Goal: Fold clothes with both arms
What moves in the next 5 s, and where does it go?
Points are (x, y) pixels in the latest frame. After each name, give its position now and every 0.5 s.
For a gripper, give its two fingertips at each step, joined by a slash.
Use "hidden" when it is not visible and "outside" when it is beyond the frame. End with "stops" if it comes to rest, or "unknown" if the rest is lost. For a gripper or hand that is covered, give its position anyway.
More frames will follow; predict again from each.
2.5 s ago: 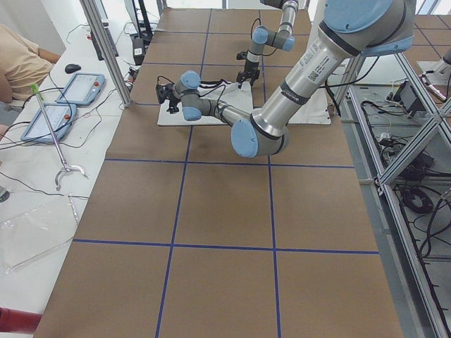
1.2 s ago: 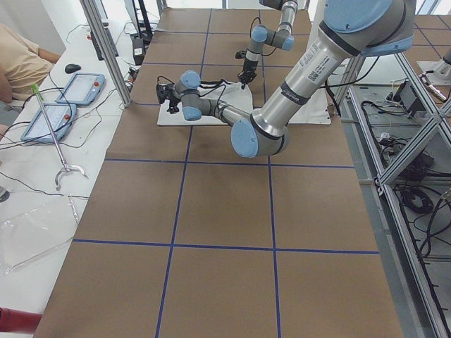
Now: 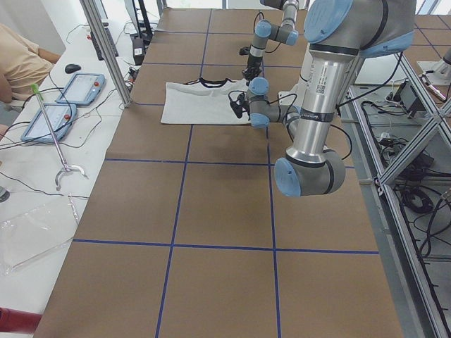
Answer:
white shirt with black trim: (207, 104) (207, 104) (207, 103) (211, 103) (214, 103) (217, 102) (213, 102) (209, 102) stops
robot's left gripper: (248, 119)/(239, 106) (257, 122)/(249, 111) (255, 121)/(252, 117) (255, 115)/(255, 115) (264, 101)/(264, 101) (252, 88)/(251, 88) (219, 94)/(218, 94) (200, 105)/(200, 104) (181, 118)/(179, 110) (173, 122)/(170, 106) (170, 142)/(175, 126)
robot's right gripper: (248, 87)/(249, 86) (248, 87)/(249, 87) (248, 86)/(249, 86) (249, 85)/(250, 85) (260, 78)/(261, 78) (248, 68)/(249, 68) (220, 72)/(221, 72) (206, 78)/(207, 78) (187, 80)/(195, 78) (177, 68)/(187, 63) (183, 52)/(188, 45)

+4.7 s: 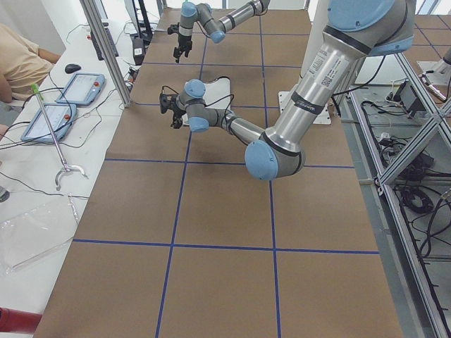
robot's left gripper: (172, 126)/(171, 110) (169, 151)/(176, 136) (162, 184)/(176, 168) (167, 201)/(182, 182) (174, 213)/(188, 194) (180, 224)/(192, 203) (191, 226)/(202, 204) (193, 223)/(204, 202) (194, 221)/(205, 199) (193, 219)/(203, 198) (189, 218)/(200, 196)
robot's right gripper: (178, 63)/(187, 58) (186, 45)/(189, 38) (196, 28)/(197, 22) (205, 24)/(206, 18) (210, 20)/(210, 14) (216, 15)/(217, 9) (219, 15)/(221, 9) stops

